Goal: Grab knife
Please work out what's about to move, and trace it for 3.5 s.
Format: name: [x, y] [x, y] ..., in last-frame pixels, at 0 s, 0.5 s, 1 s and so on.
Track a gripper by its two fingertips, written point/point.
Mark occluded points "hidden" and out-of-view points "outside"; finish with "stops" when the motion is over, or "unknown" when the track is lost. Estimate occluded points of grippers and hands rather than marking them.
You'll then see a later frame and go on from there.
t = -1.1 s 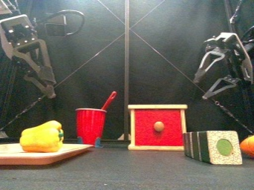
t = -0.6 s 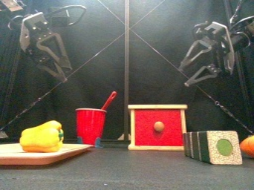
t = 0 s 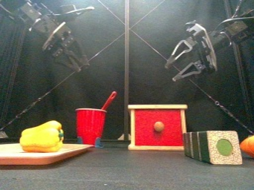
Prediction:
red plastic knife: [97, 117] [97, 117] [97, 117] [95, 118] [93, 119] [88, 113] [85, 98] [84, 84]
left gripper: [88, 65]/[79, 71] [114, 82]/[101, 83] [123, 97]/[108, 95] [118, 99]/[108, 97] [110, 98]/[105, 97] [99, 91]/[94, 89] [93, 74]/[89, 72] [89, 58]/[85, 56]
right gripper: [166, 67]/[174, 80] [171, 77]/[179, 88] [174, 76]/[182, 88] stops

